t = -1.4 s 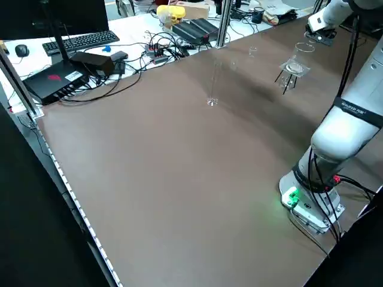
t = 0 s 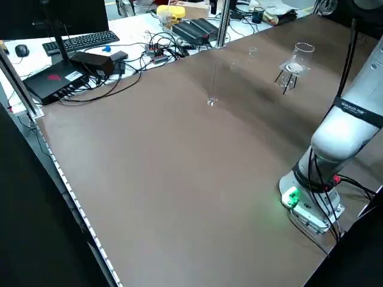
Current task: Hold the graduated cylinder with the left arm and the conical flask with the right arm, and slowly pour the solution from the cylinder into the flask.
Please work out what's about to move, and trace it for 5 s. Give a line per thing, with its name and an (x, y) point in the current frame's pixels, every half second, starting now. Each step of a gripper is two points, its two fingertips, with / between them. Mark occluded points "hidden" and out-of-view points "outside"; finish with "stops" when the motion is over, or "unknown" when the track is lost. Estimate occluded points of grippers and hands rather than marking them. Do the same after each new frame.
clear glass conical flask: (327, 6) (327, 3) (327, 2) (329, 5) (330, 9) (329, 21) (327, 34) (328, 41) (328, 44) stops
black robot gripper: outside outside outside outside outside outside (331, 21)/(338, 23) (331, 29)/(338, 31) (330, 32)/(337, 34) (329, 32)/(339, 35) (328, 31)/(341, 35)

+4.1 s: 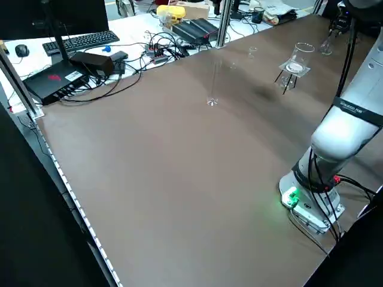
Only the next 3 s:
black robot gripper: (330, 32)/(337, 35) (329, 32)/(339, 35) (328, 31)/(341, 35) (332, 23)/(347, 28) (336, 16)/(351, 20) outside outside

